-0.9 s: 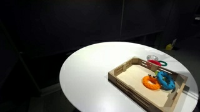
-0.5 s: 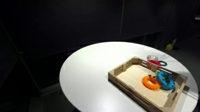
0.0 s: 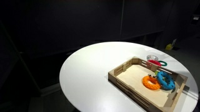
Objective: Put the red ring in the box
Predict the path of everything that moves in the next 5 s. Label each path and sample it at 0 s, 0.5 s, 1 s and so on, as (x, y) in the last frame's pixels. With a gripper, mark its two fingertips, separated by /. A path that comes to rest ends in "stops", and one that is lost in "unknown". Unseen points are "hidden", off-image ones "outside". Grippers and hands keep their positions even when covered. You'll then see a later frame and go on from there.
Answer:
gripper: outside/(194, 25) (188, 26)/(180, 29) (177, 36)/(169, 40) (173, 47)/(163, 50) (171, 53)/(160, 55) (171, 53)/(160, 55) (173, 56)/(160, 58) (170, 60)/(156, 61) (168, 63)/(154, 63) (165, 66)/(158, 66) (163, 62)/(158, 62)

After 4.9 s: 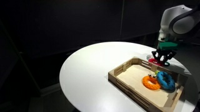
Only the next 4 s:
red ring: (156, 63) (155, 58) (154, 55) (151, 59) (147, 64) (141, 70) (137, 74) stops
gripper: (163, 64)/(158, 64) (163, 57)/(158, 57) (162, 55)/(157, 56) (157, 58)/(153, 60) (156, 62)/(152, 64) (163, 61)/(153, 67) (169, 56)/(161, 63) (184, 44)/(178, 50) (188, 31)/(181, 35)

